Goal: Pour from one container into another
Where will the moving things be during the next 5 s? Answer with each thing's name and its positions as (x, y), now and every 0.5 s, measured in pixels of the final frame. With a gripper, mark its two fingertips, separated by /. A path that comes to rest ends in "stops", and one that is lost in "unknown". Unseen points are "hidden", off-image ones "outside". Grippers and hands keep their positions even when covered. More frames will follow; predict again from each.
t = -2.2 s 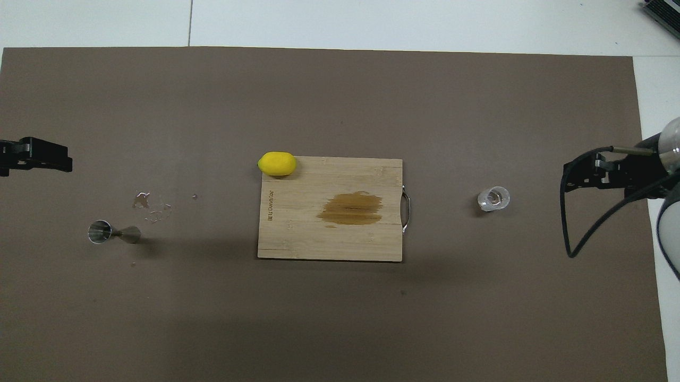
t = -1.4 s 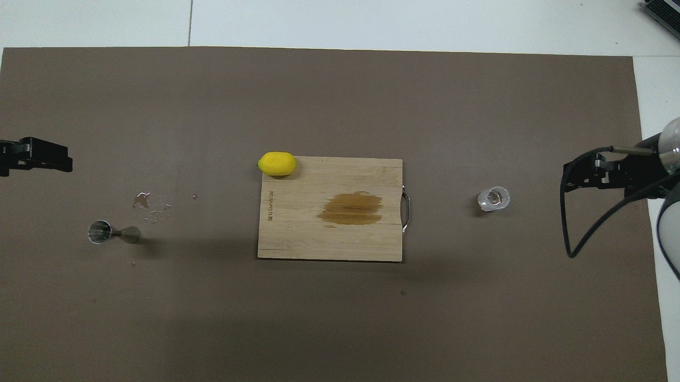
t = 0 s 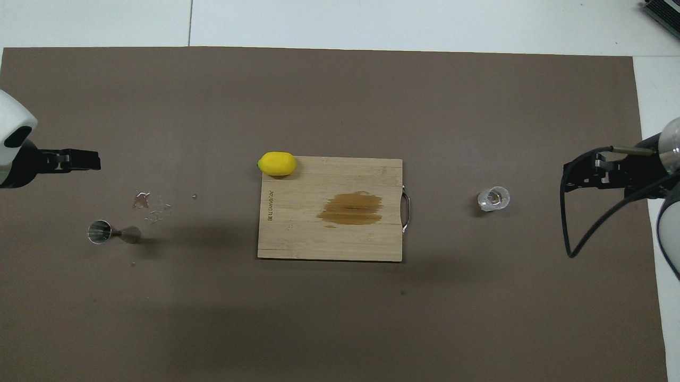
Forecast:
robot's left gripper: (95, 161)/(43, 165) (124, 161)/(79, 164) (137, 163)/(93, 166) (159, 185)/(114, 184) (177, 206)/(132, 201) (122, 198)/(84, 189) (78, 199)/(62, 176) (59, 190)/(60, 152) (45, 203)/(58, 161) (66, 220)/(77, 175) (76, 239)/(87, 198)

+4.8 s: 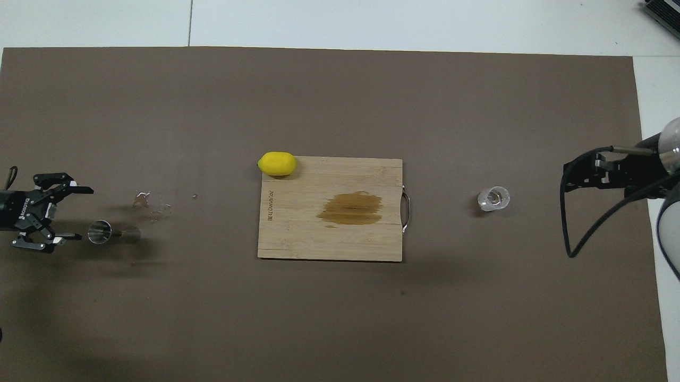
steel jigger: (113, 232) (113, 232) (113, 232) (113, 232) (113, 232) (113, 232) (136, 221) (164, 208) (211, 194) (258, 184) (327, 186)
robot's left gripper: (77, 234)/(88, 192) (86, 240)/(94, 199) (94, 248)/(103, 208) (94, 249)/(103, 209) (102, 247)/(108, 216) (105, 242)/(109, 221) (110, 240)/(116, 218) (153, 219)/(159, 196) (204, 204)/(211, 181) (256, 194)/(261, 170) (333, 197)/(336, 173)

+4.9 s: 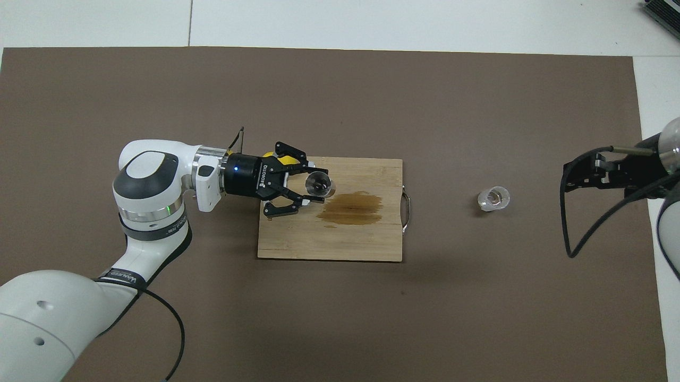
steel jigger: (320, 185) (343, 190) (344, 194) (357, 201) stops
robot's left gripper: (320, 196)/(323, 172) (350, 199)/(350, 177) (351, 204)/(349, 183) (366, 211)/(364, 190) (368, 214)/(366, 192) (357, 221)/(351, 182) (322, 212)/(319, 172) (277, 224)/(280, 183) (207, 241)/(218, 200) (146, 248)/(168, 210) (103, 234)/(131, 197)
robot's right gripper: (625, 194)/(567, 185) (623, 199)/(565, 190) (630, 190)/(575, 180) (609, 186)/(573, 158) (564, 196)/(547, 159) (540, 201)/(537, 163) (515, 208)/(520, 172) (501, 209)/(510, 177) (493, 210)/(503, 179) (485, 214)/(494, 184) (482, 206)/(487, 188)

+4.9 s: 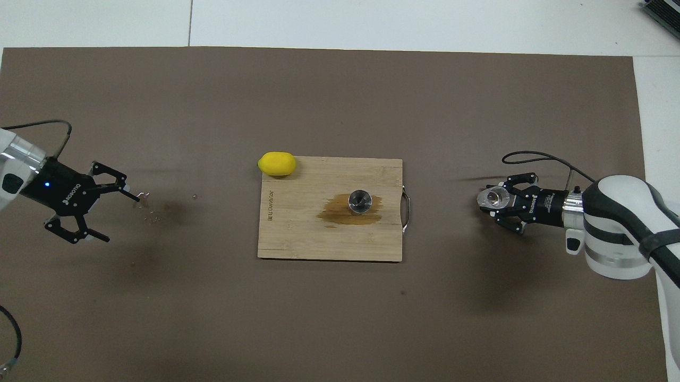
small clear glass: (493, 198) (490, 192) (457, 182) (421, 176) (392, 179) (379, 186) (376, 189) (374, 192) hidden hidden hidden
robot's left gripper: (109, 237)/(136, 200) (78, 225)/(109, 185) (76, 226)/(99, 177) (51, 227)/(58, 175) (45, 228)/(27, 182) (58, 218)/(13, 194) (62, 210)/(7, 203) (64, 204)/(6, 206) (59, 189)/(2, 193) (73, 170)/(17, 172) (77, 177)/(21, 179)
robot's right gripper: (482, 208)/(488, 187) (480, 199)/(486, 180) (442, 193)/(446, 172) (409, 187)/(413, 166) (387, 193)/(390, 172) (381, 198)/(381, 176) stops

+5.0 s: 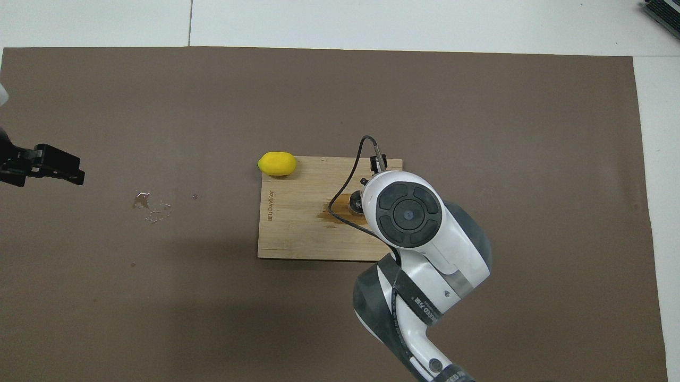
small clear glass: hidden (380, 188) (406, 172) (442, 165) (474, 177) (498, 192) (505, 199) stops
robot's right gripper: (384, 200)/(379, 178) (383, 199)/(382, 176) (397, 186)/(400, 164) (445, 180)/(448, 159) (482, 194)/(484, 173) (494, 205)/(495, 186) (498, 212)/(499, 187) (520, 211)/(522, 173) (531, 218)/(522, 178) (507, 223)/(474, 198) (549, 204)/(505, 186)

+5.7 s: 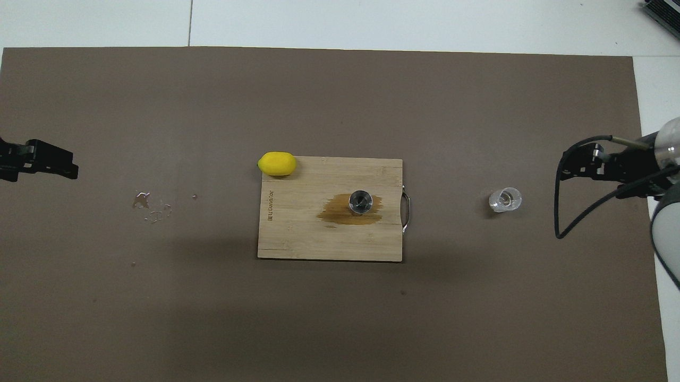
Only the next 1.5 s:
robot's left gripper: (71, 171)/(14, 174) (97, 172)/(40, 171) stops

